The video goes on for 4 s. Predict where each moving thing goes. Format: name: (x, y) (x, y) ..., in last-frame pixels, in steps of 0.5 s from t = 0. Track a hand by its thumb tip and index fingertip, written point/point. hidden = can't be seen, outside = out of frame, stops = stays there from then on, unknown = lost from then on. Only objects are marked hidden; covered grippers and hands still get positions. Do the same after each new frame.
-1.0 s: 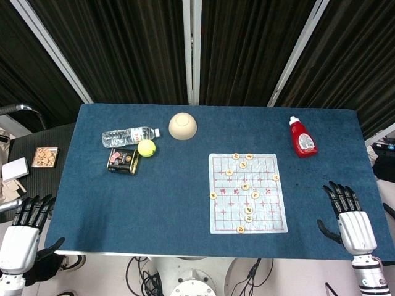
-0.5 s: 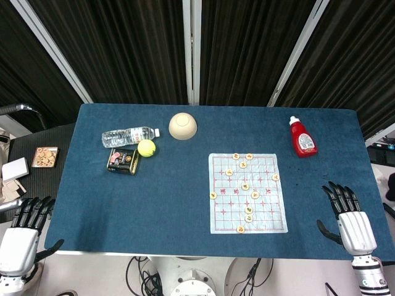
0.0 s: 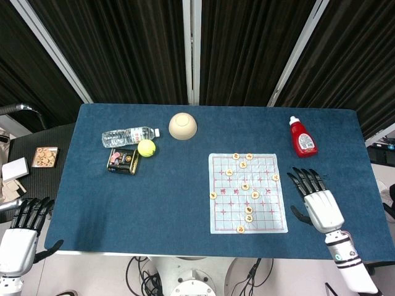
round wooden Chinese chess piece: (213, 195) (213, 195) (213, 195) (213, 195) (213, 195) (214, 192) (214, 188) stops
left robot hand: (62, 241)/(53, 201) (60, 243)/(51, 203) (59, 245)/(48, 204) (54, 246)/(43, 205) (52, 246)/(40, 205) (51, 247)/(37, 207) (50, 247)/(36, 207) (51, 246)/(38, 206) (53, 245)/(41, 204)
right robot hand: (292, 207)/(288, 173) (248, 202)/(236, 172) (225, 202)/(213, 180) (217, 202)/(208, 185) (217, 199)/(210, 188) (217, 196)/(211, 186) (216, 192)/(210, 180) (224, 188)/(215, 168) (236, 184)/(226, 157)

